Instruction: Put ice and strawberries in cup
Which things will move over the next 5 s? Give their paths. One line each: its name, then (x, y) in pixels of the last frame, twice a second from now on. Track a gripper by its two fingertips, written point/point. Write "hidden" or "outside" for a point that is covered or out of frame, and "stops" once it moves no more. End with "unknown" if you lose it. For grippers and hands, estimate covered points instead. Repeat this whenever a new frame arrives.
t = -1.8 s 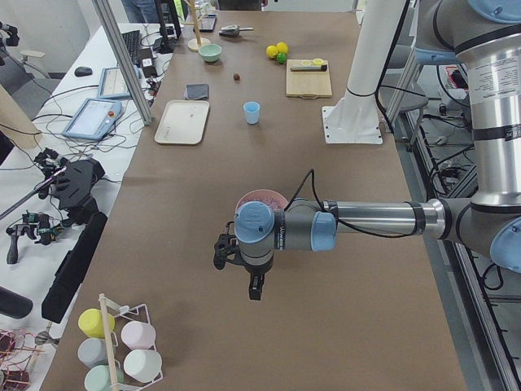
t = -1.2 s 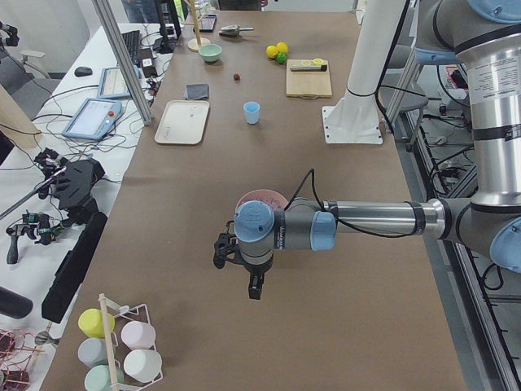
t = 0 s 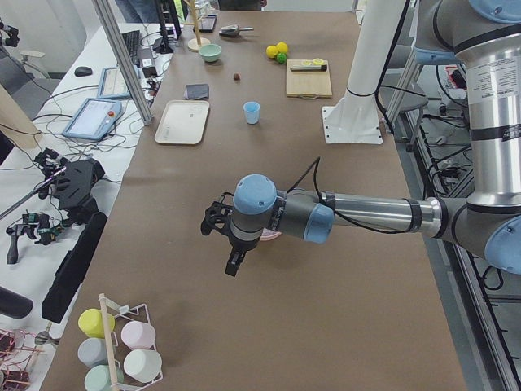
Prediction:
robot's left gripper: (233, 271)/(245, 244) (220, 266)/(235, 241) (219, 247)/(236, 224) (235, 230)/(246, 205) (240, 223)/(247, 200) (247, 222)/(252, 200) (255, 226)/(260, 205) (253, 224)/(258, 204) (250, 223)/(255, 203) (253, 223)/(258, 203) (255, 223)/(260, 205)
robot's right gripper: outside outside outside (268, 2)/outside (266, 5)/(267, 2) stops

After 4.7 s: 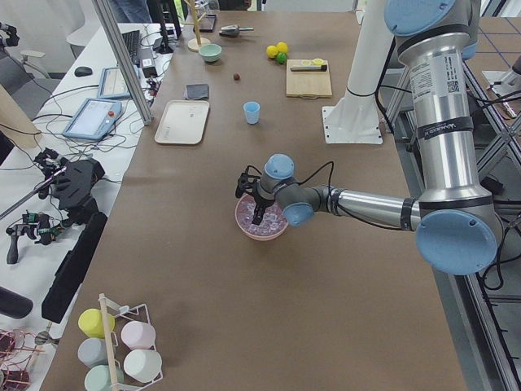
clear ice cube: hidden hidden (257, 220) (256, 214) (249, 191) (241, 163) (244, 135) (250, 108) hidden hidden hidden
robot's left gripper: (254, 222)/(260, 204) (256, 220)/(259, 209) (255, 217)/(257, 211) (255, 213)/(257, 206) (246, 196)/(248, 189) (237, 157)/(238, 150) (242, 123)/(242, 117) (248, 107)/(248, 102) (248, 104)/(248, 99) (250, 105)/(250, 98) (254, 110)/(254, 93)

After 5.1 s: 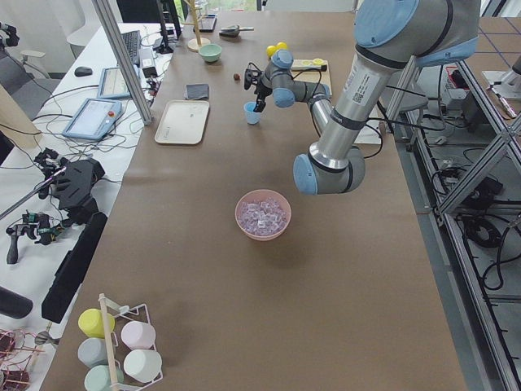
robot's left gripper: (255, 112)/(256, 96) (252, 118)/(255, 103) (240, 146)/(248, 131) (238, 187)/(250, 171) (243, 216)/(254, 199) (250, 224)/(260, 205) (256, 225)/(265, 207) (257, 225)/(266, 208) (259, 224)/(265, 211) stops

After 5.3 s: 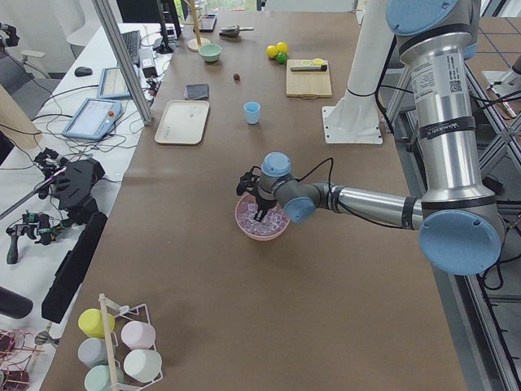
clear ice cube: (257, 222) (252, 212) (247, 203) (243, 187) (242, 156) (243, 127) (251, 109) (253, 104) (252, 107) hidden hidden
robot's left gripper: (260, 221)/(263, 216) (260, 217)/(262, 212) (256, 206)/(258, 201) (242, 180)/(244, 175) (233, 141)/(234, 135) (241, 120)/(242, 114) (248, 104)/(249, 99) (249, 100)/(249, 96) (249, 104)/(249, 100) (252, 109)/(253, 99) (251, 114)/(255, 97)

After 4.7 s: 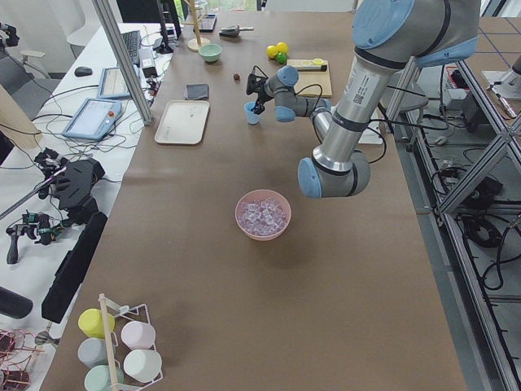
robot's left gripper: (253, 111)/(255, 95) (248, 119)/(252, 103) (234, 155)/(245, 139) (230, 228)/(245, 207) (238, 270)/(254, 246) (243, 277)/(258, 253) stops
robot's right gripper: (264, 9)/(266, 5) (264, 9)/(265, 5) (263, 9)/(265, 5) (260, 10)/(261, 5) (248, 23)/(250, 18) (239, 55)/(242, 48) (238, 74)/(240, 65) (238, 80)/(241, 70) (238, 82)/(240, 73) (237, 82)/(239, 75) (237, 81)/(238, 78)

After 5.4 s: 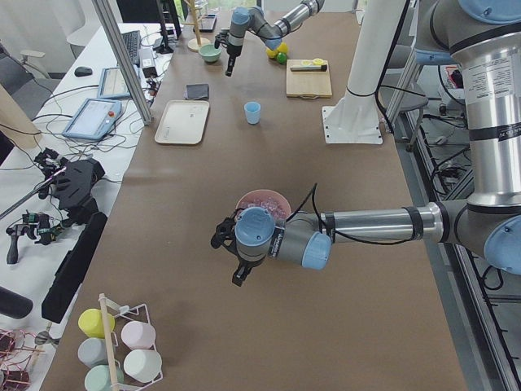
red strawberry: (228, 73) (236, 83) (244, 92) (252, 102) hidden hidden hidden hidden hidden hidden hidden
robot's left gripper: (242, 278)/(257, 253) (241, 278)/(257, 253) (241, 277)/(256, 252) (241, 277)/(257, 252) (242, 278)/(257, 253) (243, 279)/(259, 254) (246, 282)/(261, 257) (249, 284)/(263, 259) (250, 285)/(264, 260) (254, 288)/(267, 263) (263, 302)/(272, 274)
robot's right gripper: (230, 78)/(231, 75) (234, 82)/(234, 79) (245, 98)/(245, 95) (253, 106)/(253, 103) (253, 107)/(254, 100) (248, 97)/(248, 88) (241, 69)/(238, 61) (247, 40)/(243, 32) (263, 28)/(262, 19) (264, 10)/(265, 2) (267, 1)/outside

